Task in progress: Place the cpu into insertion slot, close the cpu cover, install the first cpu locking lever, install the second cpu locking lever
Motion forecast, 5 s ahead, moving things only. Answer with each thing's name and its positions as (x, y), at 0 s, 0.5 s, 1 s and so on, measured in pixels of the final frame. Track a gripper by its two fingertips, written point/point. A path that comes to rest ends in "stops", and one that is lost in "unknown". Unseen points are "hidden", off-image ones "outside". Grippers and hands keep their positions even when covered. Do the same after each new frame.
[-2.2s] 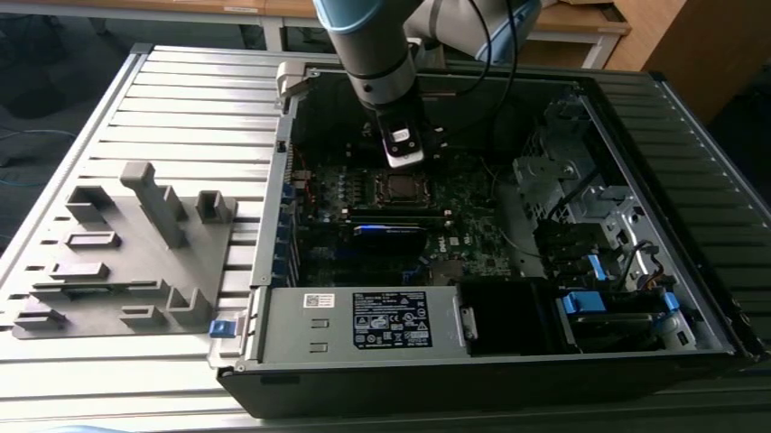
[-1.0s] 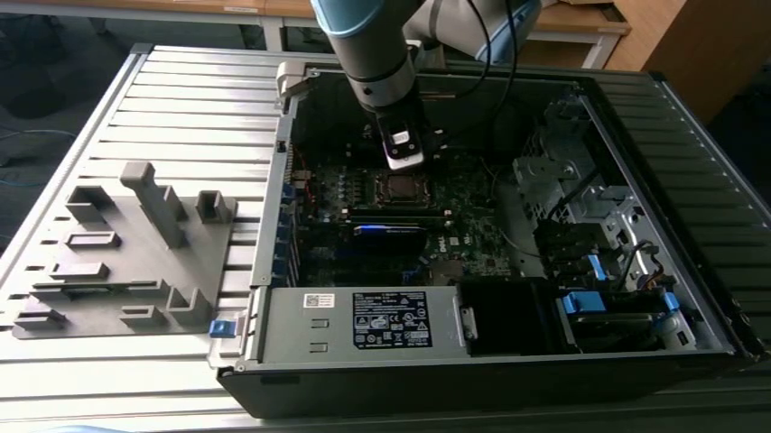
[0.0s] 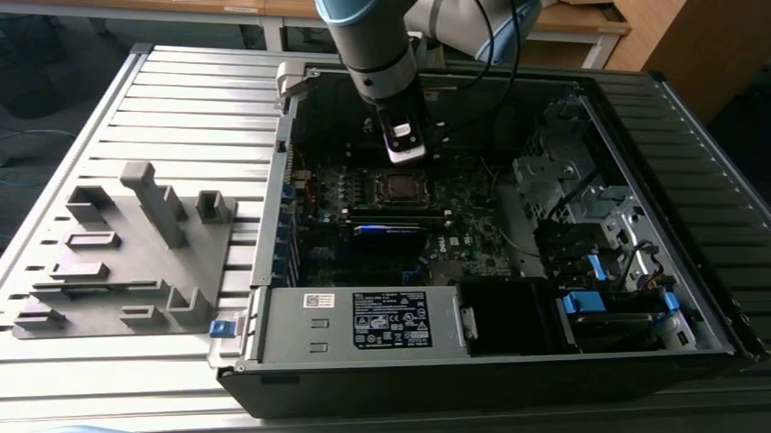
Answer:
gripper: (419, 160)/(419, 160) (420, 154)/(419, 154) (420, 154)/(420, 154) (418, 155)/(418, 155) (411, 161)/(410, 161) (402, 165)/(402, 165) stops

